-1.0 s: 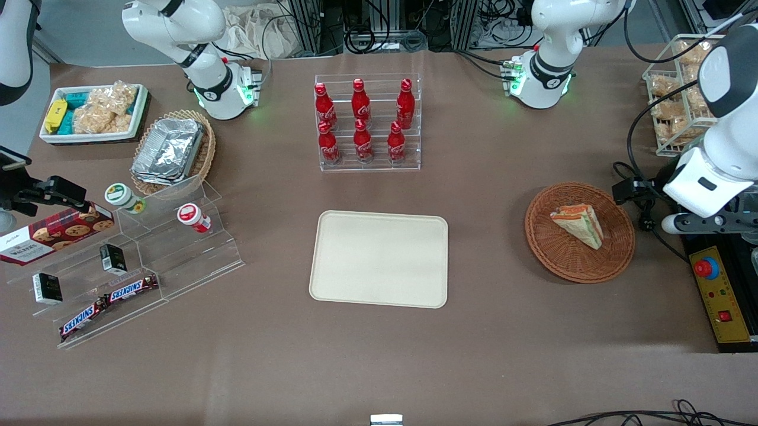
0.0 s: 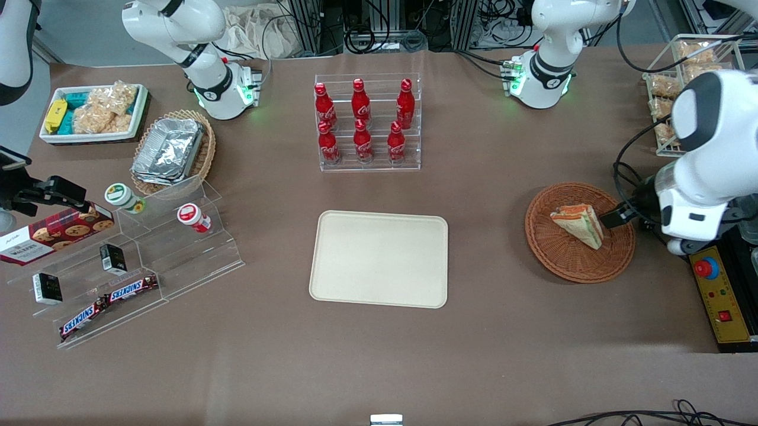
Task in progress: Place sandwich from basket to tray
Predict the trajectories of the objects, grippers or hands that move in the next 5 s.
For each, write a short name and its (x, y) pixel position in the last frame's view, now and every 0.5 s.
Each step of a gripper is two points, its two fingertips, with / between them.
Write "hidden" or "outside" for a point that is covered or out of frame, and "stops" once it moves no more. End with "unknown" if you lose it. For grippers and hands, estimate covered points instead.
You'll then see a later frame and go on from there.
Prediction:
triangular sandwich: (579, 224) (579, 224) (579, 224) (579, 221) (582, 222) (591, 226) (612, 224) (511, 237) hidden hidden (429, 263)
gripper: (608, 226)/(640, 204) (590, 232)/(609, 206) (588, 230)/(603, 204) (584, 229)/(596, 205) (585, 229)/(590, 215) (596, 235)/(600, 225) (618, 230)/(623, 224) (516, 240)/(524, 238) (440, 247)/(447, 247) (424, 260)/(431, 260) (419, 266)/(441, 266)

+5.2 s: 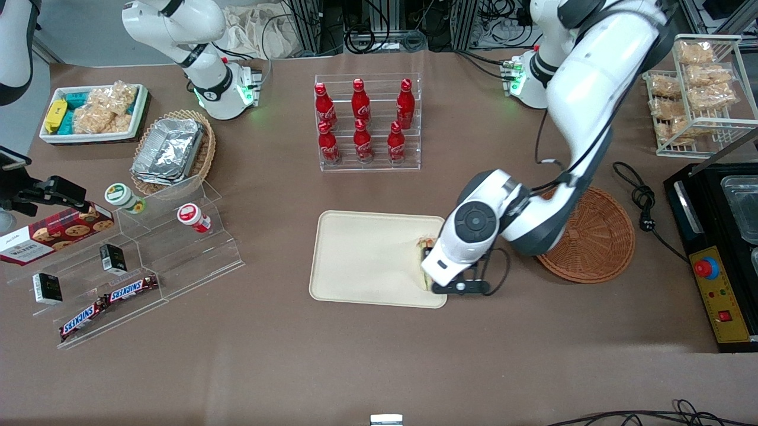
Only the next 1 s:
gripper: (433, 265)/(465, 264) (496, 244)/(536, 238) (567, 202)/(611, 200)

